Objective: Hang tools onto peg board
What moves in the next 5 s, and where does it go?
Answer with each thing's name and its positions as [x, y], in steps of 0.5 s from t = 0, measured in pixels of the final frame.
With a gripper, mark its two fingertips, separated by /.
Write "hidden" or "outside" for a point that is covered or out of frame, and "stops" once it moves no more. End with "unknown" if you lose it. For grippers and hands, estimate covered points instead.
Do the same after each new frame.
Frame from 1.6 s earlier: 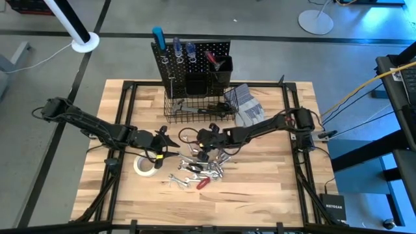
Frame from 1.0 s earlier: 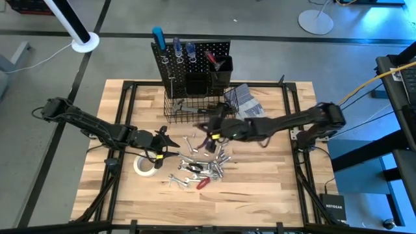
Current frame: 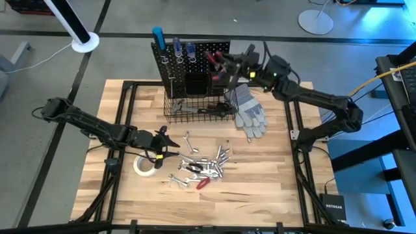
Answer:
small red-handled pliers: [219, 75] [220, 72] [220, 69] stops
chrome socket extension: [202, 162] [202, 162] [202, 162] [202, 162] [202, 162] [202, 162] [202, 162] [202, 162] [202, 162] [202, 158] [202, 153]
small chrome socket: [204, 160] [204, 160] [204, 160] [204, 160] [204, 160] [204, 160] [204, 160] [204, 160] [204, 160] [205, 155] [205, 148]
robot's left gripper: [180, 147]/[179, 154] [180, 147]/[179, 154] [180, 147]/[179, 154] [180, 147]/[179, 154] [180, 147]/[179, 154] [180, 148]/[180, 154] [179, 155]/[178, 161] [179, 171]/[177, 178] stops
robot's right gripper: [219, 55]/[220, 54] [223, 50]/[223, 48] [221, 52]/[222, 50] [223, 51]/[226, 45] [220, 84]/[221, 75] [216, 140]/[215, 131] [210, 167]/[209, 158] [201, 177]/[202, 169] [203, 176]/[204, 168] [205, 172]/[207, 164] [207, 170]/[208, 165]

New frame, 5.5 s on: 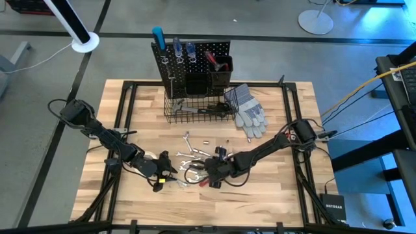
black-handled pliers: [199, 165] [199, 164] [199, 163] [204, 148] [207, 118] [210, 86] [211, 61] [207, 61] [207, 63] [209, 64] [213, 65]
robot's left gripper: [177, 174]/[177, 180] [177, 174]/[177, 180] [177, 174]/[177, 180] [177, 174]/[177, 180] [178, 173]/[177, 179] [181, 166]/[180, 172] [184, 159]/[183, 166] stops
robot's right gripper: [207, 169]/[208, 164] [206, 168]/[207, 164] [206, 167]/[207, 163] [206, 155]/[207, 151] [216, 106]/[217, 105] [221, 75]/[221, 74] [223, 59]/[223, 58] [215, 61]/[216, 60] [216, 61]/[216, 61] [216, 60]/[217, 58] [224, 58]/[228, 49]

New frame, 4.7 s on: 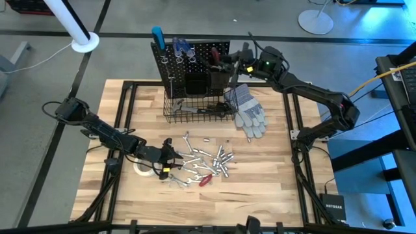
black-handled pliers: [209, 64] [215, 66] stops
robot's left gripper: [183, 159]/[183, 166] [183, 159]/[183, 166] [183, 159]/[183, 166] [183, 159]/[183, 165] [191, 165]/[191, 172] [202, 175]/[200, 182] [205, 173]/[203, 179] [203, 171]/[201, 176] stops
robot's right gripper: [217, 61]/[219, 56] [230, 59]/[234, 49] [228, 108]/[227, 98] [220, 151]/[219, 141] [215, 177]/[215, 168] [222, 193]/[221, 183] [222, 191]/[222, 181] [222, 191]/[222, 181] [222, 189]/[222, 180] [222, 186]/[223, 176] [223, 185]/[225, 175]

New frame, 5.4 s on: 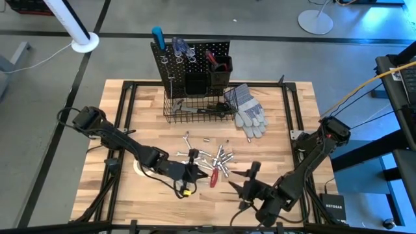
red-handled screwdriver: [215, 174] [212, 164] [208, 153] [205, 144] [205, 145] [205, 145] [209, 138] [215, 117] [214, 62] [210, 35] [205, 35]
robot's left gripper: [208, 175]/[208, 175] [202, 154]/[202, 154] [200, 146]/[200, 146] [199, 142]/[199, 143] [199, 142]/[199, 142] [199, 144]/[199, 145] [192, 148]/[193, 154] [183, 151]/[185, 157] [183, 148]/[185, 154] stops
robot's right gripper: [228, 181]/[232, 171] [227, 169]/[232, 161] [210, 159]/[216, 152] [201, 150]/[206, 144] [199, 143]/[204, 137] [200, 142]/[202, 140] [202, 139]/[204, 136] [210, 115]/[212, 112] [217, 53]/[219, 49] [201, 30]/[203, 27] [200, 36]/[201, 33]

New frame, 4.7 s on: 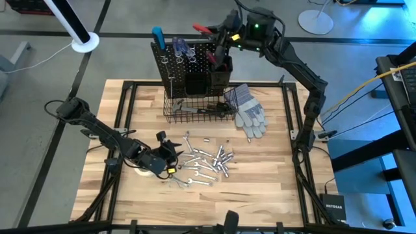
red-handled screwdriver: [207, 32] [204, 37] [200, 43] [197, 48] [196, 51] stops
robot's left gripper: [182, 145]/[184, 150] [182, 145]/[184, 151] [182, 145]/[184, 151] [182, 145]/[184, 151] [182, 145]/[184, 151] [183, 144]/[185, 150] [186, 145]/[187, 151] [187, 148]/[188, 153] [186, 152]/[187, 157] [186, 155]/[188, 160] [188, 155]/[189, 160]
robot's right gripper: [202, 33]/[203, 30] [200, 39]/[201, 35] [196, 44]/[197, 41] [196, 48]/[197, 45] [195, 50]/[198, 41] [211, 72]/[212, 62] [210, 116]/[209, 105] [214, 151]/[213, 142] [222, 157]/[223, 148] [226, 159]/[228, 151] [226, 155]/[228, 147]

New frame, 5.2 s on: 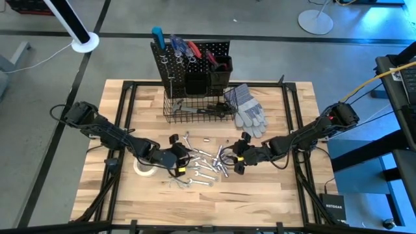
chrome socket extension: [202, 153] [202, 153] [202, 153] [202, 153] [202, 153] [202, 153] [204, 155] [207, 153] [210, 150] stops
robot's left gripper: [192, 152]/[193, 157] [195, 148]/[195, 154] [199, 152]/[198, 158] [203, 153]/[203, 158] [204, 150]/[204, 155] [203, 152]/[202, 155] [204, 155]/[203, 157] [206, 149]/[206, 151] stops
robot's right gripper: [226, 156]/[228, 148] [224, 153]/[227, 145] [223, 154]/[225, 146] [223, 156]/[225, 148] [223, 155]/[225, 147] [223, 156]/[225, 148] [223, 155]/[224, 147] [217, 158]/[219, 150] [215, 152]/[218, 146] [212, 153]/[214, 147] [212, 150]/[213, 149]

